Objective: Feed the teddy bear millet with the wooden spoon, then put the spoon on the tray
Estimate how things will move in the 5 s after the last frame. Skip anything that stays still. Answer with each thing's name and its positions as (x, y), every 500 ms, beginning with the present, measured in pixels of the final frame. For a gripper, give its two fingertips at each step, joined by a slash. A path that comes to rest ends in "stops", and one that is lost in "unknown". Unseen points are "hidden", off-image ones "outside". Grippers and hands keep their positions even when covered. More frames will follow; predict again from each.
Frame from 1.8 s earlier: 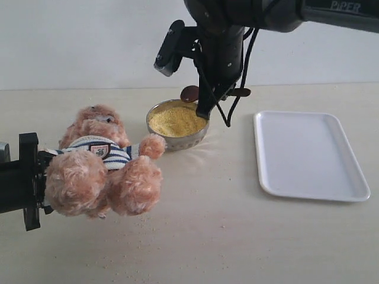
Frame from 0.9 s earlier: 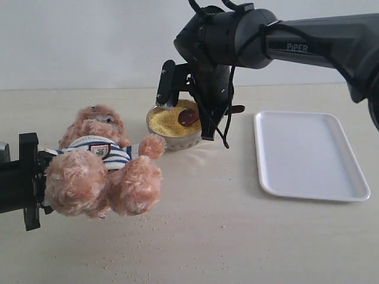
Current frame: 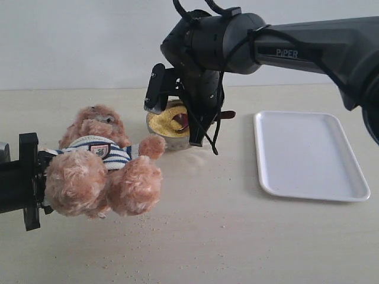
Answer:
dark wooden spoon: (204, 118) (205, 110) (213, 112) (211, 115) (200, 113) (177, 106) (153, 98) (141, 96) (134, 97) stops
robot's right gripper: (207, 123)/(209, 115) (209, 115)/(210, 108) (217, 117)/(219, 109) (219, 118)/(222, 110) (203, 128)/(207, 122) (205, 107)/(211, 100) (176, 101)/(183, 96) (115, 94)/(121, 86) (143, 102)/(147, 94) (137, 103)/(138, 94) (141, 100)/(142, 91)

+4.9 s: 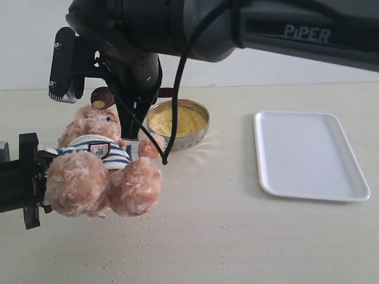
dark wooden spoon: (131, 96) (130, 103) (131, 101) (130, 100) (128, 102) (115, 108) (114, 108) (115, 105) (123, 103) (134, 85) (155, 47)
robot's right gripper: (140, 100)/(141, 91) (136, 104)/(137, 95) (136, 108)/(136, 98) (129, 102)/(129, 91) (138, 106)/(138, 96) (133, 112)/(133, 101) (129, 115)/(130, 105) (124, 113)/(127, 103) (135, 112)/(138, 103) (143, 96)/(149, 88) (158, 49)/(165, 41)

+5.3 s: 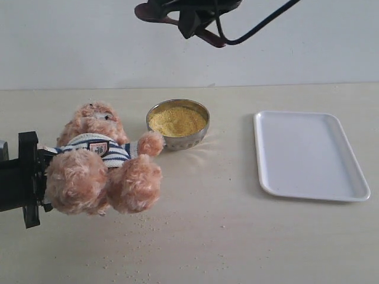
teddy bear in striped shirt: (101, 159) (102, 160) (98, 158) (93, 154) (85, 169) (87, 170) (84, 167) (72, 159) stops
dark wooden spoon: (179, 25) (205, 13) (237, 24) (271, 52) (276, 56) stops
robot's left gripper: (95, 179)/(97, 161) (94, 177)/(97, 162) (93, 173)/(96, 158) (84, 158)/(91, 150) (74, 172)/(85, 167) (65, 165)/(91, 148) (38, 167)/(70, 148) outside outside outside outside
robot's right gripper: (182, 33)/(191, 29) (201, 13)/(211, 10) (248, 35)/(257, 32) (279, 61)/(287, 59) (277, 63)/(285, 61) (276, 64)/(285, 61) (276, 64)/(285, 61) (276, 64)/(285, 61) (272, 63)/(280, 61) (269, 59)/(277, 57) (272, 64)/(280, 61)

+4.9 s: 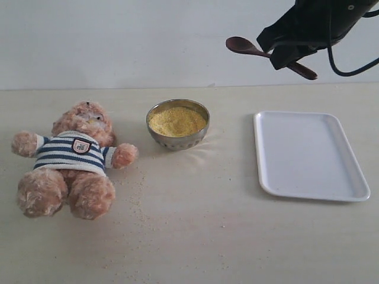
dark wooden spoon: (270, 57) (289, 56) (341, 50) (351, 75) (360, 69) (369, 67) (362, 56) (328, 132) (317, 155) stops
robot's right gripper: (272, 64)/(280, 61) (286, 63)/(294, 60) (344, 55)/(354, 53) (349, 85)/(359, 83) (359, 72)/(369, 71) (376, 93)/outside outside (324, 153)/(332, 153) (316, 160)/(324, 159) (314, 163)/(323, 162) (313, 167)/(323, 166)

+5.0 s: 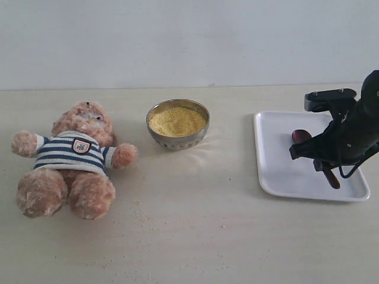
robot's right gripper: (313, 167)/(323, 166) (313, 170)/(323, 169) (313, 170)/(323, 169) (304, 170)/(332, 168) (337, 86)/(341, 86) outside outside outside outside outside outside

